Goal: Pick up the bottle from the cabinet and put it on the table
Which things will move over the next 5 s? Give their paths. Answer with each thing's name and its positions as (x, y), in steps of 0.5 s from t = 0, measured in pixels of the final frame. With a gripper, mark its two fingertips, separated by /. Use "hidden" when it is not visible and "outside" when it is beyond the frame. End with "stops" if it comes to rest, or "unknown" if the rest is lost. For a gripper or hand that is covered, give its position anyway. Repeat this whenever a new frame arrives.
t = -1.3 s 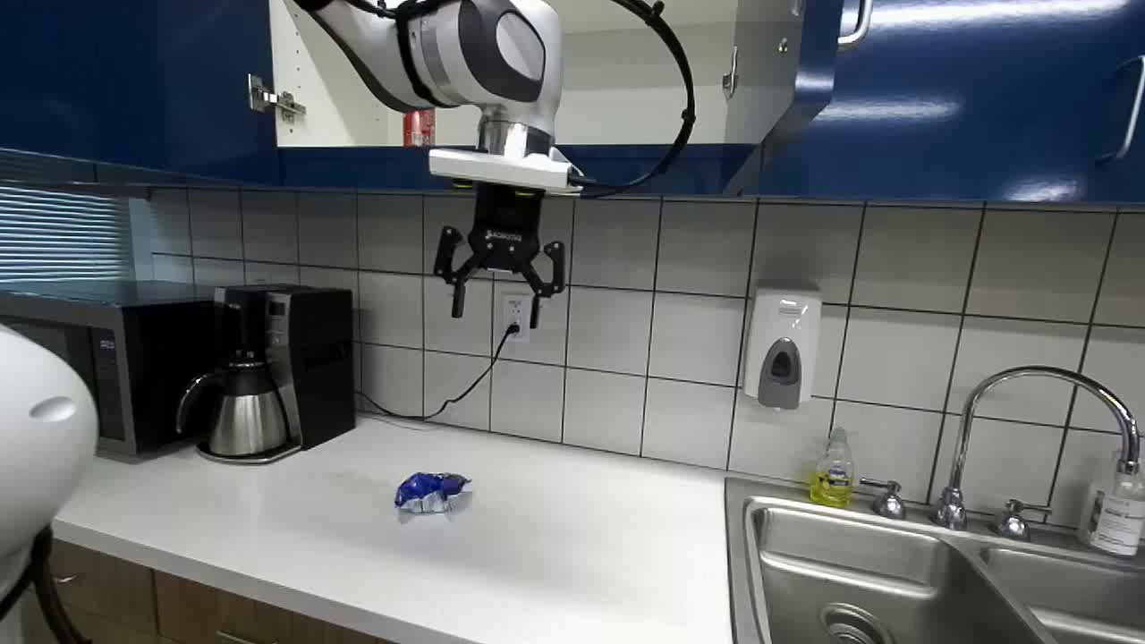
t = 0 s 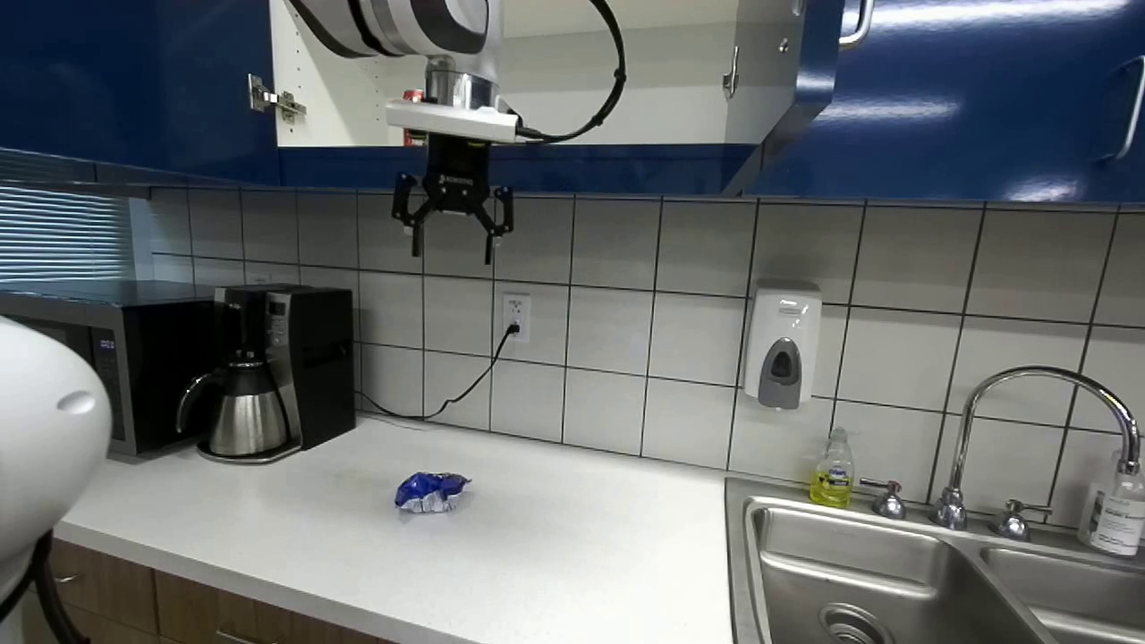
gripper: (487, 266)/(421, 259) (471, 198)/(407, 192) (454, 151)/(392, 147) (443, 116)/(381, 113) (433, 102)/(374, 99) (433, 111)/(377, 107) (433, 124)/(380, 121) (431, 126)/(380, 123) (439, 126)/(389, 124) (441, 129)/(393, 128) (443, 133)/(397, 132)

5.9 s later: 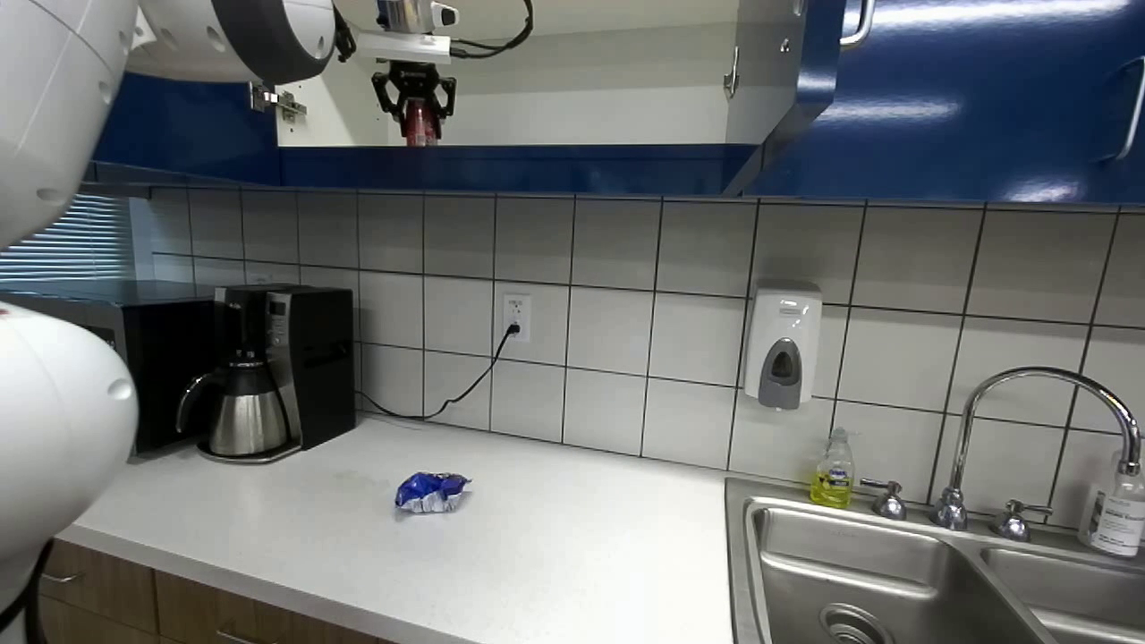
red soda can: (419, 122) (426, 114) (434, 105) (433, 89) (431, 72) (424, 78) (436, 123) (448, 170) (471, 229) (494, 313) (505, 383)
gripper: (438, 137)/(407, 137) (446, 135)/(415, 135) (453, 117)/(422, 117) (455, 100)/(423, 100) (452, 84)/(418, 84) (447, 92)/(409, 91) (461, 136)/(420, 134) (472, 184)/(430, 181) (493, 236)/(452, 233) (517, 327)/(478, 324) (527, 407)/(490, 403)

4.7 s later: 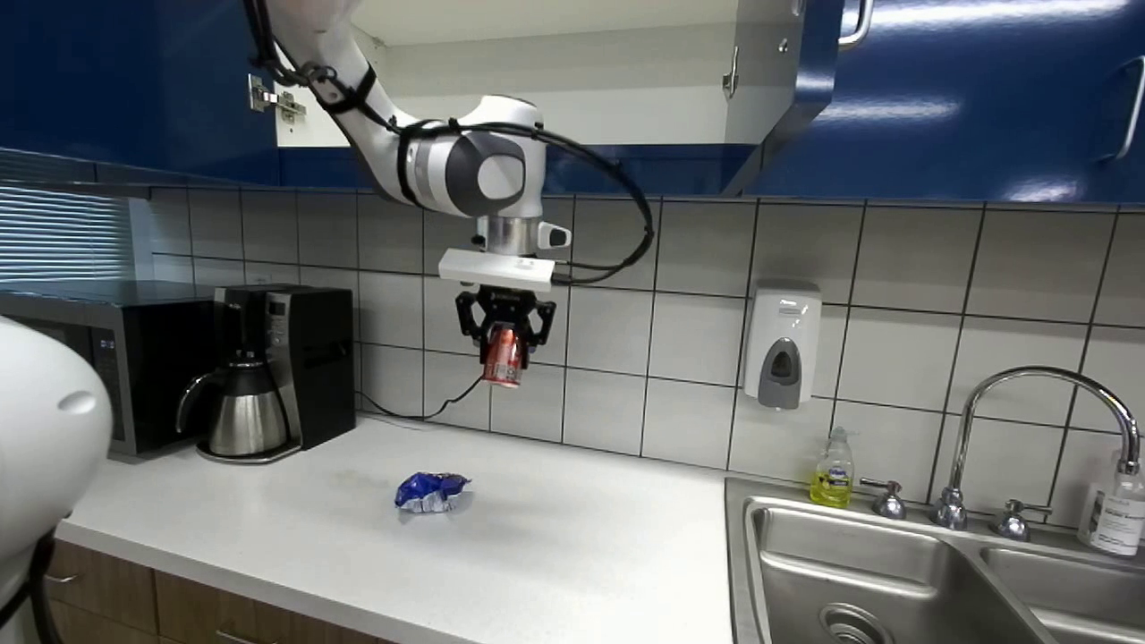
red soda can: (504, 354) (505, 408) (506, 461) (507, 498) stops
gripper: (524, 365)/(486, 362) (524, 443)/(488, 440) (518, 502)/(483, 500) (526, 507)/(493, 506) (529, 511)/(496, 511) (533, 509)/(494, 510) (543, 501)/(493, 500) (545, 490)/(494, 488) (539, 479)/(487, 475) (533, 457)/(479, 452) (524, 432)/(468, 428)

